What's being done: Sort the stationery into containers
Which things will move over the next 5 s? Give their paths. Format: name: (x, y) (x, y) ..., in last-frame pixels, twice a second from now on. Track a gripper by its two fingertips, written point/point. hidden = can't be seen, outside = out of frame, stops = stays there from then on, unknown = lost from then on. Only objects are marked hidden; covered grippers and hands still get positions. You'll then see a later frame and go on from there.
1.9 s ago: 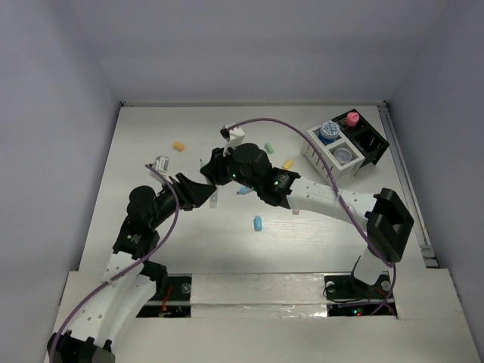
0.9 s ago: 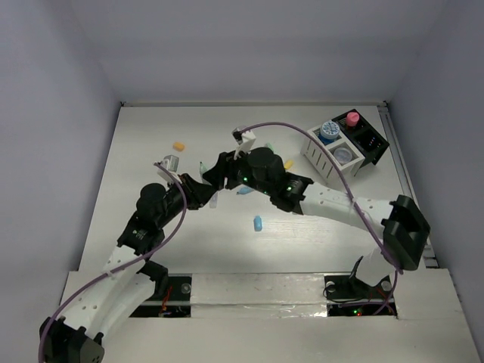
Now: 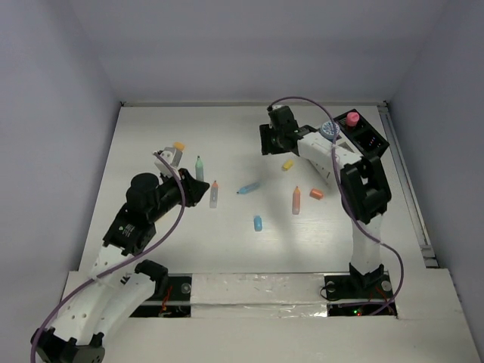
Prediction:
green cap: hidden (268, 148) (268, 146) hidden hidden hidden hidden hidden (243, 152) (240, 154) (240, 155)
robot's right gripper: (263, 151)/(275, 149) (264, 147)/(277, 145) (262, 148)/(265, 146) (242, 162)/(250, 153) (239, 161)/(255, 151) (229, 172)/(245, 171) (229, 165)/(245, 164) (231, 159)/(248, 159) (234, 150)/(250, 150) (236, 149)/(245, 149) (230, 149)/(248, 148)

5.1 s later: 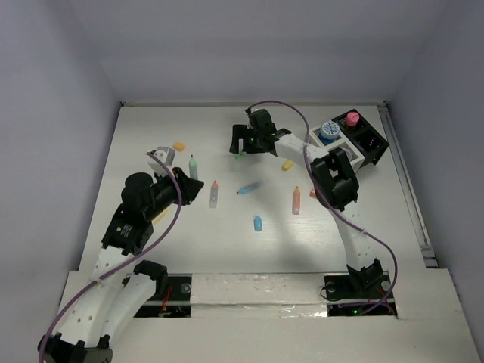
green highlighter: (194, 169) (193, 169) (193, 169) (195, 169) (197, 168) (211, 167) (213, 168) stops
green cap: (240, 155) (240, 155) (240, 155) (238, 156) (237, 157) (237, 113) (223, 131) (209, 141) (208, 141) (209, 145) (209, 148)
robot's left gripper: (199, 181)/(202, 182) (199, 181)/(201, 182) (199, 181)/(201, 182) (199, 181)/(201, 182) (202, 180)/(205, 181) (221, 179)/(222, 180) (225, 180)/(225, 182) stops
robot's right gripper: (231, 151)/(249, 150) (230, 157)/(245, 159) (227, 153)/(240, 155) (232, 153)/(239, 154) (234, 156)/(236, 156) (241, 108)/(242, 108) (224, 128)/(224, 127) (208, 139)/(208, 138) (208, 139)/(208, 138) (208, 141)/(207, 140) (210, 146)/(209, 145)

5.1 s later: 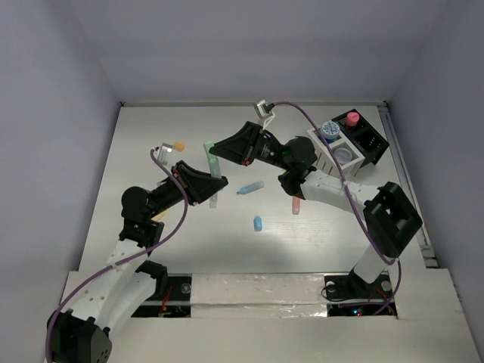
green highlighter: (214, 165) (216, 162) (221, 158) (231, 160) (231, 158) (215, 142) (212, 153) (222, 170) (223, 173) (238, 164) (338, 116)
green cap: (209, 149) (214, 147) (222, 142) (234, 145) (234, 144) (215, 126) (212, 138) (223, 156) (226, 159) (242, 148) (343, 103)
robot's left gripper: (226, 177)/(226, 179) (226, 175)/(227, 176) (229, 169)/(229, 171) (235, 174)/(236, 175) (237, 173)/(237, 174) (225, 157)/(225, 158) (222, 167)/(224, 168) (228, 185)/(229, 187) (229, 189)/(230, 190) (224, 181)/(232, 194) (195, 179)/(215, 193)
robot's right gripper: (210, 148)/(209, 148) (213, 149)/(213, 148) (219, 145)/(219, 143) (231, 151)/(231, 150) (229, 152)/(230, 150) (216, 205)/(221, 195) (235, 191)/(245, 174) (222, 169)/(232, 153) (216, 169)/(219, 161) (223, 154)/(225, 152) (349, 108)/(353, 111)

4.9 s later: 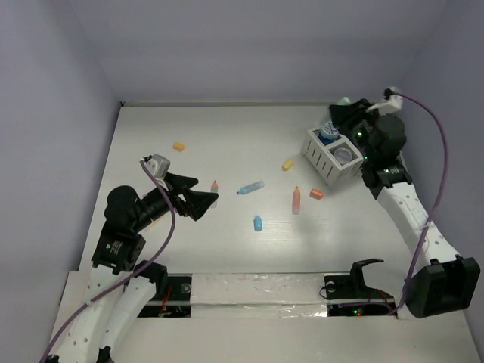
green highlighter: (334, 113) (368, 139) hidden hidden (371, 147) (371, 147) hidden hidden hidden hidden hidden
green cap: (343, 103) hidden hidden hidden (376, 145) (376, 145) hidden hidden hidden hidden hidden
robot's left gripper: (199, 179)/(218, 193) (193, 184)/(214, 200) (190, 184)/(212, 199) (189, 184)/(212, 198) (181, 179)/(206, 185) (161, 169)/(190, 162) (159, 198)/(181, 196) (145, 215)/(169, 213) (149, 217)/(163, 215) (156, 218)/(160, 217) (191, 197)/(196, 195)
robot's right gripper: (331, 105)/(335, 106) (383, 121)/(388, 124) (380, 121)/(385, 123) (370, 117)/(388, 126) (305, 108)/(319, 109) (245, 150)/(255, 147) (272, 134)/(283, 130) (297, 130)/(309, 126) (295, 132)/(307, 128) (295, 134)/(305, 130) (289, 138)/(299, 133)

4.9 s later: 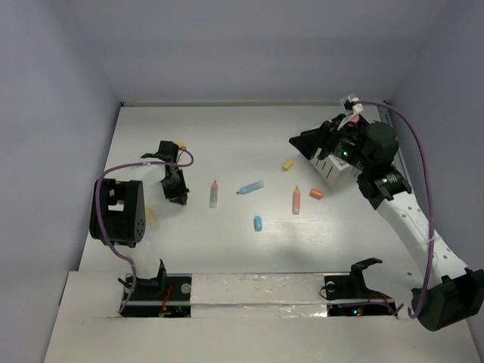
yellow highlighter: (150, 216) (149, 217) (149, 219) (150, 219) (156, 212) (192, 178) (217, 172) (220, 175) (219, 174) (230, 157) (234, 157)
robot's left gripper: (183, 204)/(185, 203) (185, 194)/(199, 189) (133, 205)/(149, 192) (144, 225)/(156, 214) (154, 216)/(158, 213) (193, 179)/(197, 178) (216, 177)/(221, 178) (220, 179)/(224, 180) (217, 178)/(222, 179) (218, 179)/(230, 182) (228, 176)/(240, 181)
robot's right gripper: (290, 138)/(300, 133) (278, 142)/(288, 137) (268, 144)/(278, 138) (268, 145)/(278, 138) (270, 143)/(280, 136) (244, 161)/(257, 154) (218, 164)/(232, 160) (214, 161)/(225, 159) (215, 166)/(219, 165) (224, 153)/(226, 153) (230, 151)/(230, 150)

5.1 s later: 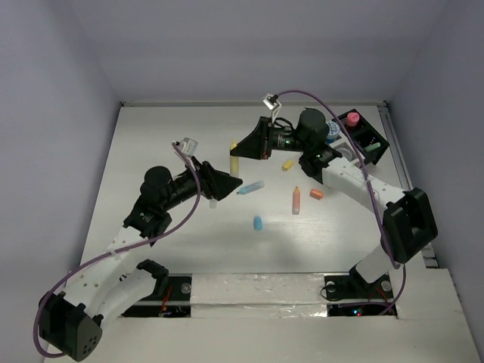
yellow highlighter: (234, 158) (233, 162) (231, 165) (218, 167) (213, 171) (208, 175) (209, 175) (209, 174) (210, 175) (216, 173) (219, 175)
yellow cap: (287, 164) (287, 164) (287, 164) (287, 164) (287, 164) (287, 164) (287, 164) (287, 164) (285, 163) (283, 163) (234, 140)
robot's left gripper: (230, 174)/(241, 180) (239, 169)/(245, 173) (242, 173)/(243, 174) (219, 177)/(222, 177) (210, 182)/(213, 183) (212, 184)/(215, 184) (212, 184)/(215, 185) (212, 183)/(215, 184) (213, 184)/(216, 185) (221, 183)/(224, 183) (224, 183)/(226, 184)
robot's right gripper: (230, 152)/(231, 151) (232, 157)/(232, 156) (231, 157)/(230, 156) (251, 148)/(261, 145) (281, 163)/(298, 165) (281, 160)/(296, 163) (280, 161)/(294, 163) (280, 162)/(291, 164) (282, 159)/(288, 160) (284, 158)/(289, 158) (230, 129)/(235, 129)

